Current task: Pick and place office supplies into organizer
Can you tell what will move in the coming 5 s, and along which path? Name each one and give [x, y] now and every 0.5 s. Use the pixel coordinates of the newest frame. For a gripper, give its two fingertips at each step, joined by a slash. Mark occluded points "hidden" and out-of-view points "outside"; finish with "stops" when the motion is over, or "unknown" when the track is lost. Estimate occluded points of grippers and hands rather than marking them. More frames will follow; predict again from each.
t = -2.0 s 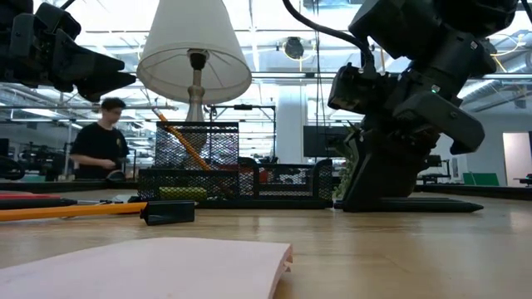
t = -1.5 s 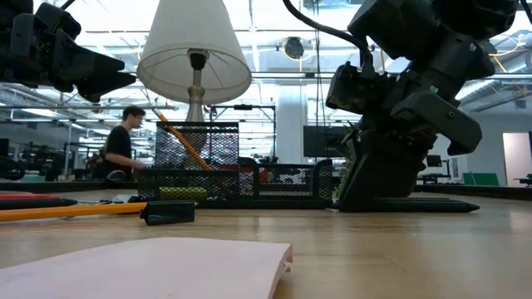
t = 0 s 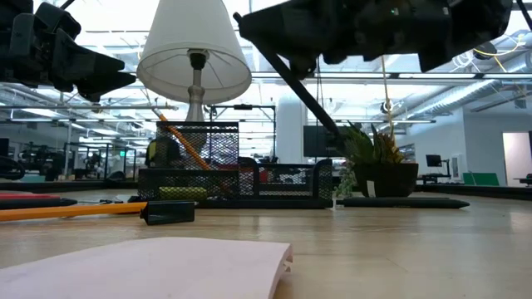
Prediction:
black pen: [291, 81] [271, 56] [260, 39] [240, 44] [210, 63] [198, 79] [197, 86] [196, 86] [198, 114] [201, 155] [201, 155]
robot's right gripper: [242, 26]/[240, 30] [233, 8]/[233, 12] outside outside [185, 12]/[188, 14] [177, 44]/[180, 46] [177, 43]/[179, 46] [175, 44]/[177, 46] [174, 43]/[177, 47] [171, 41]/[179, 51] [157, 28]/[162, 41]

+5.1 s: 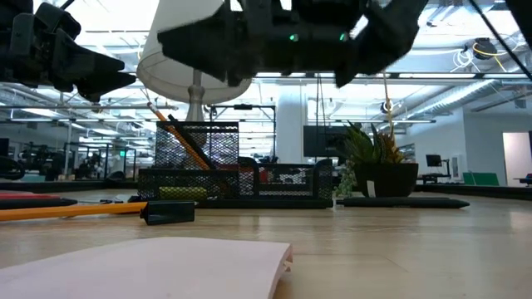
robot's right gripper: [160, 40]/[164, 51] [247, 60]/[245, 63] [325, 110]/[319, 110] [357, 171]/[353, 167] [361, 184]/[358, 180] [363, 191]/[358, 188] [360, 190]/[355, 187] [362, 196]/[356, 192] [365, 206]/[360, 201] [357, 202]/[356, 201] [352, 199]/[352, 199]

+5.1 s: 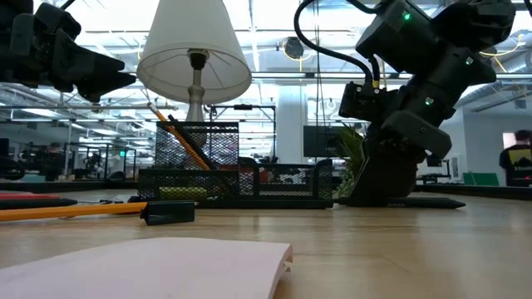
black pen: [399, 203] [394, 193] [371, 163] [348, 133] [322, 103] [284, 71] [247, 65] [210, 65] [202, 62] [201, 62] [200, 85]
robot's right gripper: [352, 199]/[351, 198] [342, 185]/[341, 185] [357, 170]/[356, 170] [338, 152]/[338, 152] [284, 69]/[285, 70] [257, 30]/[258, 33] [203, 19]/[204, 21] [183, 25]/[185, 27] [184, 29]/[185, 31] [184, 23]/[186, 25] [182, 31]/[184, 33]

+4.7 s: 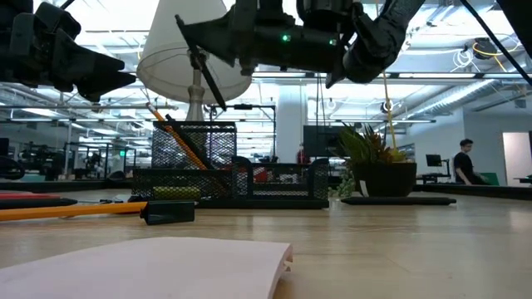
black pen: [201, 63] [199, 100] [197, 137] [195, 159] stops
black pen: [398, 201] [398, 201] [398, 201] [398, 201] [398, 201] [398, 201] [398, 201] [398, 201] [399, 201] [391, 199] [375, 186]
robot's right gripper: [183, 27]/[185, 29] [182, 28]/[184, 30] [180, 24]/[184, 31] [180, 49]/[183, 55] [291, 42]/[288, 46] [394, 128]/[390, 130] [431, 162]/[426, 163] [435, 182]/[426, 181] [439, 206]/[430, 202] [434, 206]/[433, 205] [410, 192]/[409, 192]

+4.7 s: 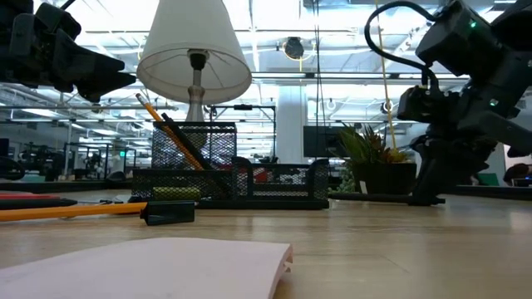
black pen: [387, 199] [367, 177] [348, 156] [329, 110] [320, 73] [318, 55] [316, 50] [316, 52] [315, 49] stops
robot's left gripper: [137, 79]/[125, 67] [137, 79]/[125, 67] [137, 79]/[125, 67] [137, 79]/[125, 67] [138, 70]/[126, 55] [138, 60]/[135, 39] [159, 52]/[154, 29] [202, 27]/outside [253, 26]/outside [281, 26]/outside [290, 29]/outside
robot's right gripper: [422, 199]/[420, 199] [396, 183]/[396, 183] [381, 169]/[380, 169] [350, 118]/[349, 119] [347, 84]/[346, 86] [342, 66]/[340, 69] [340, 69]/[339, 71] [339, 70]/[338, 72] [335, 63]/[335, 66] stops

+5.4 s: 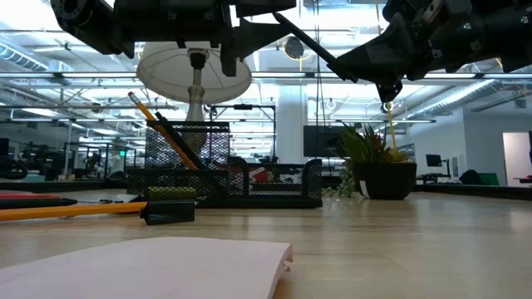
black pen: [314, 47] [317, 44] hidden [530, 205] [530, 205] [530, 205] [530, 205] hidden hidden hidden [457, 165]
robot's left gripper: [291, 25]/[294, 0] [293, 15]/[293, 10] [293, 12]/[293, 7] [293, 5]/[293, 2] [292, 27]/[293, 24] [292, 36]/[292, 30] [291, 39]/[292, 34] [291, 41]/[292, 36] [291, 41]/[292, 36] [291, 41]/[292, 36] [267, 5]/outside
robot's right gripper: [336, 63]/[335, 66] [337, 62]/[336, 64] [339, 64]/[336, 71] [373, 106]/[367, 112] [423, 156]/[418, 157] outside/[505, 202] outside outside/[530, 204] outside/[529, 206] [473, 192]/[470, 192] [382, 95]/[378, 97]

